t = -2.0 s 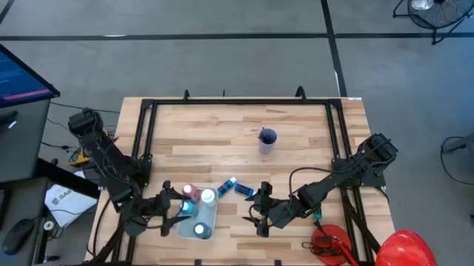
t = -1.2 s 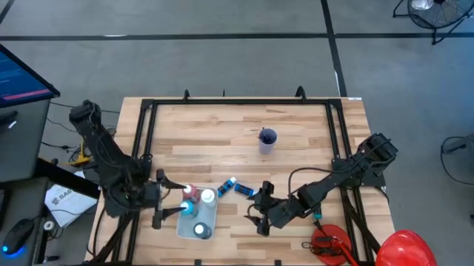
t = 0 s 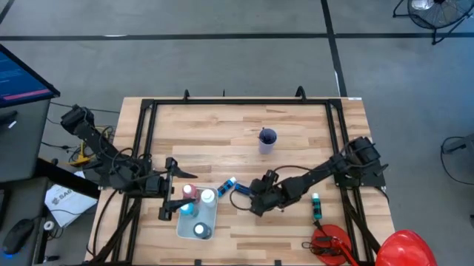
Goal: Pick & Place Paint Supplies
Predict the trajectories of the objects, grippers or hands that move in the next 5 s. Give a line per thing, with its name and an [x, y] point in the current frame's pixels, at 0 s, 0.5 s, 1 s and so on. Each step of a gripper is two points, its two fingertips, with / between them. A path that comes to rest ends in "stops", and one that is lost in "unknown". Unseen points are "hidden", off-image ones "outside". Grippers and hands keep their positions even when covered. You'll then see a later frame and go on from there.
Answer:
dark blue paint bottle: [246, 191] [246, 189] [246, 191] [246, 194] [250, 202] [245, 202] [247, 201] [244, 197] stops
robot's left gripper: [198, 179]/[196, 200] [198, 179]/[196, 200] [198, 179]/[196, 200] [199, 181]/[198, 202] [211, 186]/[207, 203] [234, 195]/[232, 208] [238, 196]/[235, 211] [240, 194]/[238, 208] [242, 189]/[240, 203] [242, 191]/[241, 202] [242, 193]/[241, 200]
robot's right gripper: [250, 197]/[256, 184] [249, 196]/[255, 183] [248, 197]/[253, 185] [249, 197]/[251, 191] [254, 208]/[256, 201] [251, 208]/[253, 200] [252, 206]/[254, 198] [250, 203]/[252, 195] stops

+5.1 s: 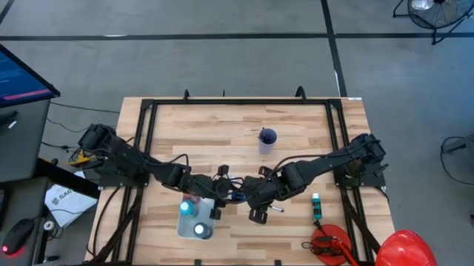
robot's right gripper: [249, 202]/[251, 193] [249, 194]/[251, 183] [250, 190]/[252, 181] [250, 199]/[252, 191] [270, 187]/[270, 180] [263, 199]/[263, 191] [262, 204]/[262, 196] [259, 196]/[262, 178] [256, 199]/[257, 180] [258, 204]/[258, 184] [245, 211]/[245, 191]

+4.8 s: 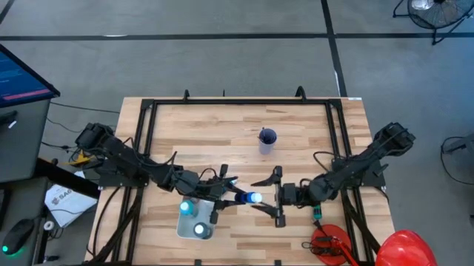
dark blue paint bottle: [248, 197] [247, 196] [247, 197] [246, 200] [247, 198] [247, 197] [247, 197] [249, 198] [244, 205] [226, 220] [221, 213]
robot's left gripper: [247, 196]/[246, 203] [246, 195]/[245, 201] [246, 196]/[245, 203] [246, 197]/[245, 203] [246, 196]/[245, 203] [246, 196]/[245, 203] [246, 195]/[245, 204] [225, 182]/[224, 200] [200, 170]/[200, 186] [195, 165]/[196, 181] [195, 165]/[196, 182]
robot's right gripper: [251, 206]/[251, 187] [241, 211]/[242, 191] [245, 207]/[245, 193] [248, 205]/[248, 195] [248, 208]/[248, 192] [247, 203]/[247, 190] [247, 202]/[248, 193] [249, 202]/[249, 193] [244, 208]/[244, 200] [222, 222]/[224, 214] [216, 216]/[219, 208]

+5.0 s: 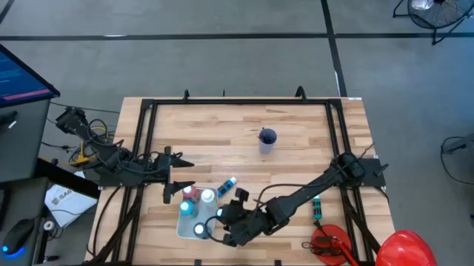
robot's right gripper: [216, 216]/[219, 208] [214, 217]/[216, 209] [211, 216]/[213, 208] [210, 215]/[213, 208] [207, 212]/[210, 205] [210, 212]/[213, 205] [213, 213]/[216, 206] stops

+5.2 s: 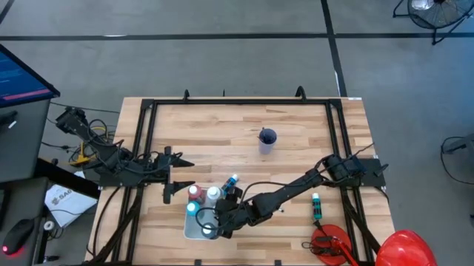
light blue paint bottle: [229, 185] [229, 185] [229, 185] [229, 185] [229, 185] [229, 185] [228, 184] [228, 184] [232, 189] [235, 200] [235, 200]
robot's right gripper: [215, 216]/[219, 203] [216, 214]/[220, 200] [227, 214]/[228, 199] [236, 195]/[238, 182] [241, 193]/[241, 180] [244, 184]/[242, 172] [237, 180]/[235, 168] [232, 188]/[230, 177] [237, 200]/[234, 189] [240, 212]/[238, 200] [240, 212]/[238, 200]

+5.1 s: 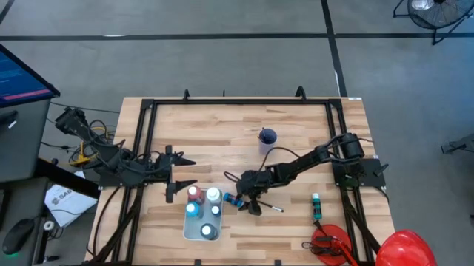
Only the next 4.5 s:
light blue paint bottle: [235, 200] [235, 198] [235, 195] [236, 195] [236, 194] [236, 194] [236, 194] [236, 194] [244, 185] [245, 181]
robot's left gripper: [196, 164]/[198, 180] [197, 164]/[198, 181] [197, 164]/[198, 181] [198, 164]/[199, 181] [198, 164]/[199, 181] [198, 164]/[199, 181] [200, 161]/[202, 177] [200, 161]/[202, 177] [201, 161]/[203, 178] [218, 168]/[219, 184]
robot's right gripper: [241, 211]/[239, 200] [239, 202]/[239, 191] [242, 198]/[242, 192] [243, 200]/[243, 190] [245, 200]/[245, 192] [244, 197]/[244, 190] [245, 198]/[245, 190] [244, 196]/[245, 190] [253, 186]/[254, 180] [253, 186]/[254, 180]

